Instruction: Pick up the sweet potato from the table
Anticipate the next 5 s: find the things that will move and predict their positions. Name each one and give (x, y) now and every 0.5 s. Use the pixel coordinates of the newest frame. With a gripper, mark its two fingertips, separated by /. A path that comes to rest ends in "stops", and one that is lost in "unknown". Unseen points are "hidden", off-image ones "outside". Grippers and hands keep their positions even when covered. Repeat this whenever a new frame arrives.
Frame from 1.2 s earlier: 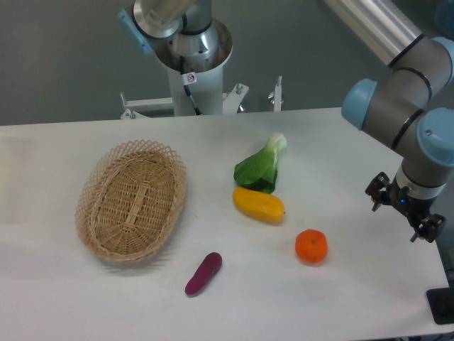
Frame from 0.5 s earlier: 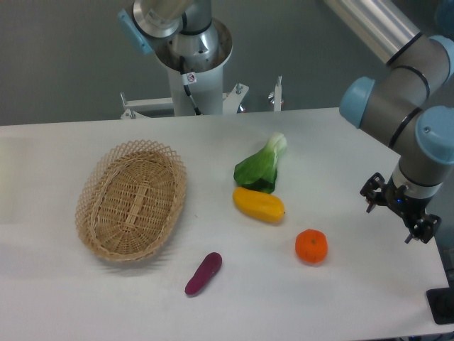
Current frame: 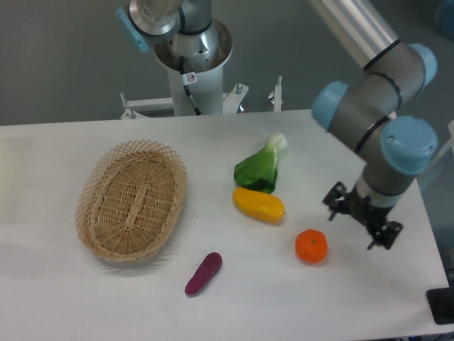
purple sweet potato: (204, 274) (204, 274) (204, 274) (204, 274) (204, 274) (204, 275) (205, 277) (233, 274) (265, 270) (310, 254) (350, 245)
gripper: (369, 244)/(333, 217) (322, 264)/(285, 241) (275, 279)/(240, 257) (244, 280)/(212, 258) (229, 281)/(199, 257) (220, 277)/(201, 263) (216, 275)/(207, 268) (233, 280)/(223, 273) (273, 269)/(263, 262) (322, 247)/(311, 240) (366, 243)/(353, 236)

